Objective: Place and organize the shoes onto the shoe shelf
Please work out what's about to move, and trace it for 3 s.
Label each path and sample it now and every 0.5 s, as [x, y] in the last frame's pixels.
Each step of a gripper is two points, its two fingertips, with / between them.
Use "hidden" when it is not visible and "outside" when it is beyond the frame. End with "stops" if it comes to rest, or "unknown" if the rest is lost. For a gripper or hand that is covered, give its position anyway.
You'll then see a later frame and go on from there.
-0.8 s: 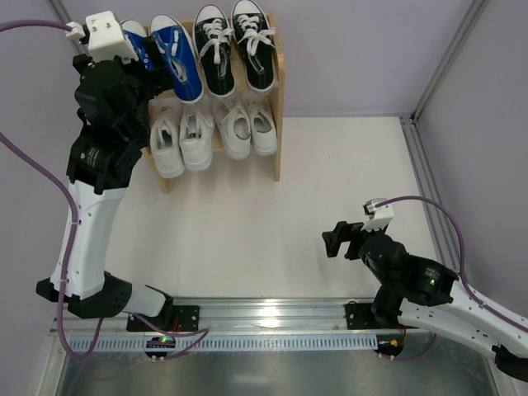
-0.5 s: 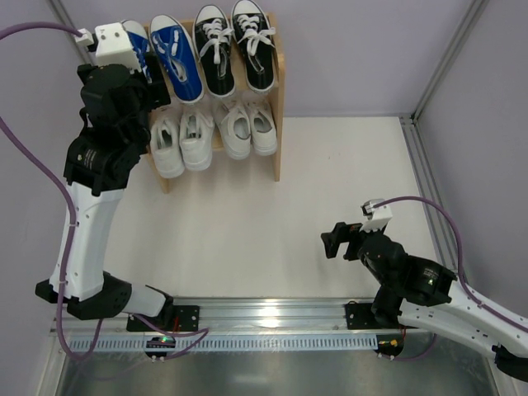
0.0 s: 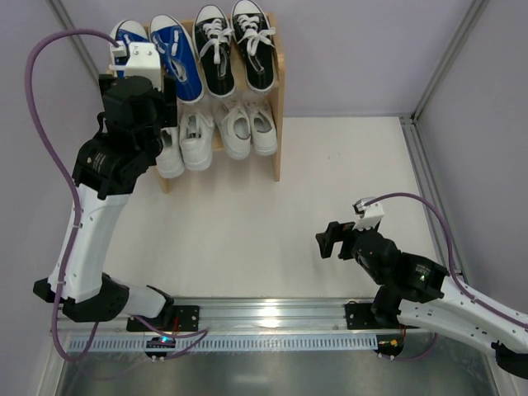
robot's left gripper: [122, 100]/[160, 100] [133, 93]/[151, 94] [138, 89]/[139, 89] [146, 85]/[147, 85] [137, 90]/[152, 83] [97, 92]/[135, 71] [102, 154]/[139, 141]

